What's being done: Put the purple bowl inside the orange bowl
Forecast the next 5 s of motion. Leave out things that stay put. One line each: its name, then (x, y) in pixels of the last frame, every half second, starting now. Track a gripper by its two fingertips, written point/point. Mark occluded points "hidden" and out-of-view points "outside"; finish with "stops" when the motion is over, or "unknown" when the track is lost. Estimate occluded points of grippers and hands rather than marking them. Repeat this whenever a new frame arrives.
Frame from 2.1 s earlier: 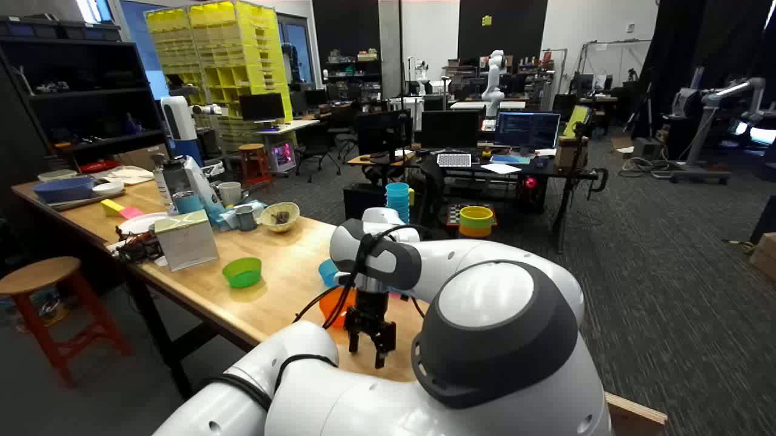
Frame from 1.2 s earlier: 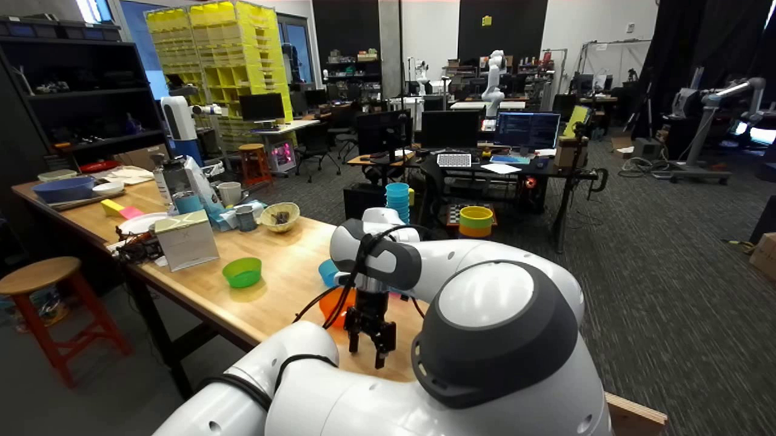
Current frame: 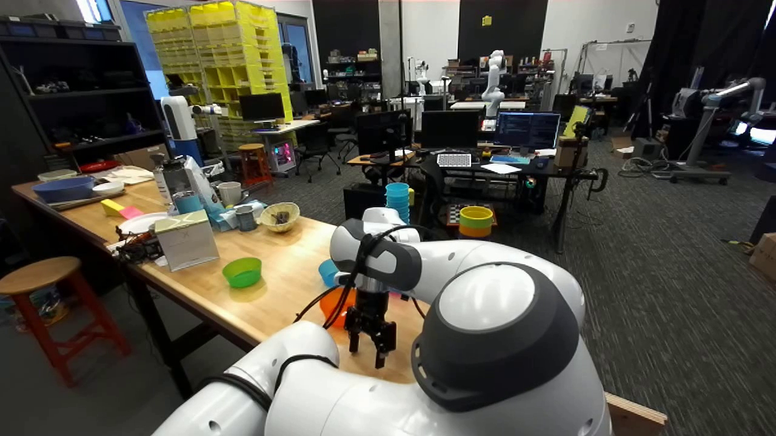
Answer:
gripper: (355, 353)/(379, 368) (369, 331)/(393, 350) (399, 296)/(421, 320) (423, 261)/(439, 289) (439, 246)/(451, 276) (439, 246)/(451, 276) (439, 243)/(451, 272) (419, 227)/(433, 254) (387, 230)/(404, 253) (387, 247)/(403, 268) (389, 261)/(405, 281)

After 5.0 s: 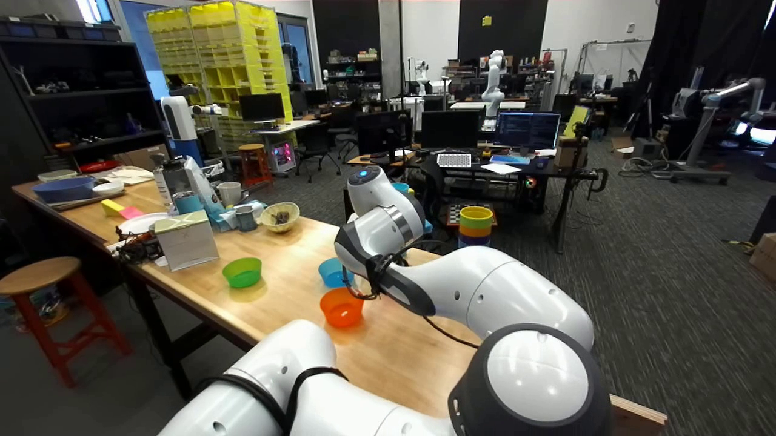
gripper: (389, 261)/(405, 281) (391, 264)/(408, 282) (394, 258)/(410, 277) (392, 262)/(408, 281) (394, 266)/(409, 286) (396, 266)/(412, 286) (394, 274)/(410, 293) (401, 279)/(408, 287) (402, 284)/(403, 285) (409, 272)/(409, 272) (398, 261)/(398, 261)

